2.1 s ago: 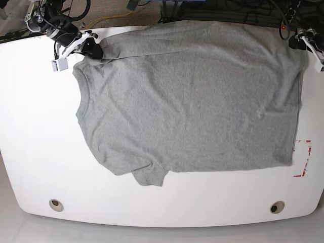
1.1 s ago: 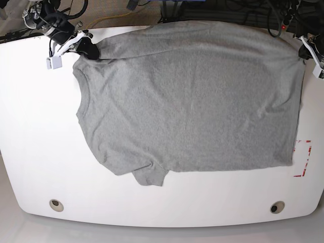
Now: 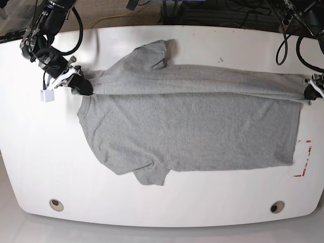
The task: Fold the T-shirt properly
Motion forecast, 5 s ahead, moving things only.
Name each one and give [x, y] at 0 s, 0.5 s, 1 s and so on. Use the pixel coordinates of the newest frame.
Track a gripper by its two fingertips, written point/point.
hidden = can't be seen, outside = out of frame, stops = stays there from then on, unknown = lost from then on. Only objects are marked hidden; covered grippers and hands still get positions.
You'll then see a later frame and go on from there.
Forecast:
grey T-shirt: [186, 118] [185, 123] [184, 124] [183, 123] [183, 123] [182, 123] [183, 124] [185, 125] [186, 124] stops
robot's left gripper: [308, 98]/[308, 98] [301, 112]/[301, 112] [306, 116]/[288, 114] [307, 113]/[290, 111] [295, 113]/[277, 110] [293, 111]/[274, 106] [292, 107]/[273, 102] [292, 105]/[273, 100] [292, 105]/[273, 100] [298, 113]/[278, 105] [296, 104]/[276, 96]
robot's right gripper: [87, 94]/[86, 94] [85, 112]/[85, 112] [84, 115]/[73, 111] [105, 80]/[93, 77] [120, 82]/[109, 78] [118, 75]/[117, 75] [108, 102]/[107, 102] [98, 119]/[98, 119] [74, 110]/[64, 109] [84, 104]/[74, 103] [114, 112]/[104, 112]

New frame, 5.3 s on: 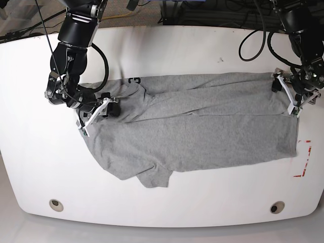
grey T-shirt: [188, 124] [185, 122] [181, 121] [179, 120] [180, 120] [180, 120] [181, 118] [179, 99] [176, 88] stops
robot's left gripper: [295, 101]/[275, 94] [295, 101]/[276, 94] [296, 99]/[276, 92] [297, 105]/[277, 100] [296, 98]/[277, 93] [297, 88]/[278, 84] [280, 85]/[279, 84] [284, 67]/[283, 66] [294, 68]/[278, 60] [308, 96]/[288, 86] [309, 115]/[289, 107]
robot's right gripper: [116, 114]/[109, 115] [104, 97]/[104, 97] [92, 98]/[82, 96] [62, 98]/[52, 95] [71, 96]/[62, 94] [80, 100]/[71, 97] [77, 96]/[75, 96] [70, 63]/[69, 63] [74, 48]/[66, 47] [68, 84]/[55, 84] [79, 128]/[66, 129]

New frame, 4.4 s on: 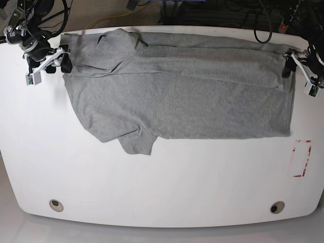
robot's left gripper: [306, 90]/[286, 81] [309, 112]/[288, 103] [309, 119]/[288, 112] [307, 123]/[287, 118] [306, 132]/[284, 131] [292, 140]/[269, 139] [297, 137]/[274, 137] [293, 134]/[276, 135] [279, 138]/[278, 138] [283, 138]/[283, 138] [292, 126]/[291, 126]
robot's right gripper: [67, 75]/[54, 74] [76, 121]/[63, 122] [90, 133]/[78, 135] [102, 135]/[90, 136] [102, 135]/[102, 135] [102, 134]/[102, 134] [103, 133]/[102, 133] [102, 134]/[101, 134] [95, 142]/[95, 142] [80, 148]/[79, 148] [81, 129]/[81, 130]

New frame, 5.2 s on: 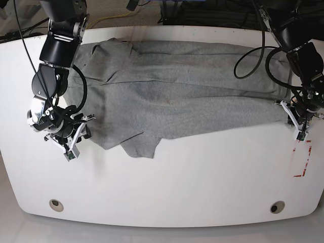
grey T-shirt: [173, 91] [173, 91] [173, 91] [174, 94] [176, 98] [174, 95] [169, 87] [167, 84] stops
robot's left gripper: [292, 126]/[291, 126] [291, 126]/[291, 126] [292, 126]/[291, 126] [292, 127]/[291, 127] [294, 141]/[293, 141] [293, 125]/[293, 125] [286, 99]/[285, 99] [294, 111]/[272, 99] [282, 102]/[262, 90] stops
robot's right gripper: [88, 135]/[80, 138] [103, 144]/[86, 147] [116, 142]/[99, 145] [109, 145]/[108, 145] [96, 152]/[95, 153] [82, 122]/[81, 123] [85, 89]/[81, 91] [86, 98]/[69, 104] [96, 110]/[82, 112] [86, 109]/[86, 110] [79, 93]/[74, 94]

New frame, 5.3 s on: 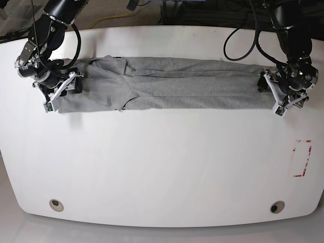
grey T-shirt: [165, 84] [165, 84] [165, 84] [165, 84] [160, 84] [146, 84] [137, 83] stops
robot's left gripper: [284, 105]/[263, 95] [296, 109]/[274, 105] [298, 93]/[277, 94] [286, 94]/[270, 93] [277, 97]/[276, 96] [204, 103]/[203, 102] [175, 92]/[173, 88] [162, 102]/[148, 79] [224, 114]/[205, 98] [228, 103]/[209, 89] [226, 99]/[208, 85]
robot's right gripper: [78, 92]/[65, 94] [109, 83]/[98, 85] [107, 85]/[97, 86] [107, 85]/[97, 86] [107, 85]/[97, 86] [107, 85]/[97, 86] [107, 86]/[96, 87] [107, 86]/[96, 87] [94, 101]/[82, 103] [58, 104]/[44, 100] [71, 97]/[58, 92]

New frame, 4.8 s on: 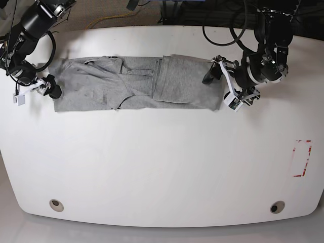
grey T-shirt: [136, 83] [140, 83] [143, 84] [148, 86] [164, 90] [171, 93] [171, 92] [172, 92] [171, 92] stops
robot's left gripper: [224, 101]/[206, 87] [228, 98]/[210, 86] [224, 97]/[206, 86] [211, 98]/[193, 87] [210, 98]/[191, 87] [210, 98]/[191, 87] [211, 100]/[193, 89] [244, 105]/[223, 96] [268, 111]/[247, 101] [209, 113]/[190, 96] [209, 102]/[193, 88]
robot's right gripper: [58, 97]/[45, 90] [93, 93]/[78, 90] [82, 96]/[80, 96] [97, 97]/[95, 97] [160, 97]/[158, 98] [164, 102]/[155, 107] [198, 97]/[179, 109] [202, 89]/[185, 105] [174, 96]/[155, 110] [146, 118]/[142, 120] [146, 114]/[143, 115]

